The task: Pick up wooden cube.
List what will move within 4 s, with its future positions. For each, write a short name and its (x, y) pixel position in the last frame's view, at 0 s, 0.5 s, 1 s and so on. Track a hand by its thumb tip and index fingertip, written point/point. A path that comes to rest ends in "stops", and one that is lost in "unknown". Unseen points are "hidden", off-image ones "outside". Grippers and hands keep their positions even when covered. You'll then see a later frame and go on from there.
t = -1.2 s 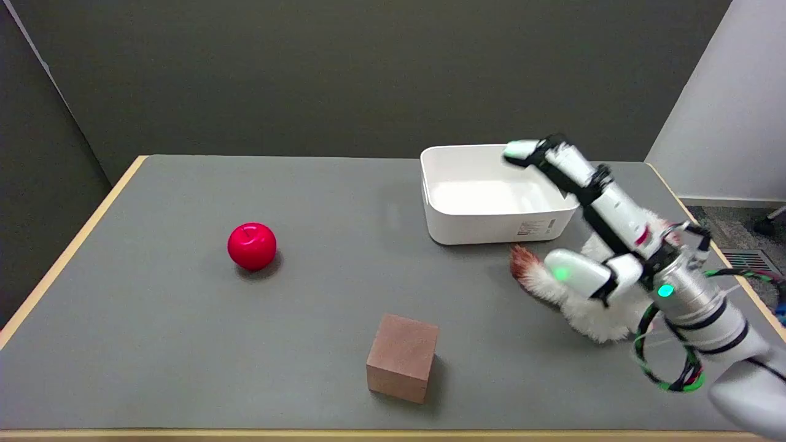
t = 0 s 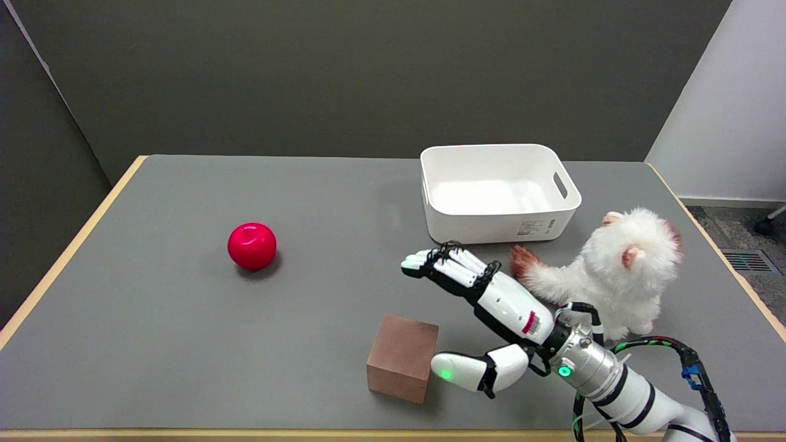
white robot hand: (434, 365)/(403, 266) (425, 372)/(400, 277) (421, 383)/(402, 286) (412, 393)/(395, 292) (404, 402)/(388, 297) (396, 408)/(381, 303) (395, 397)/(375, 307) (387, 393)/(382, 326) (382, 390)/(389, 340)

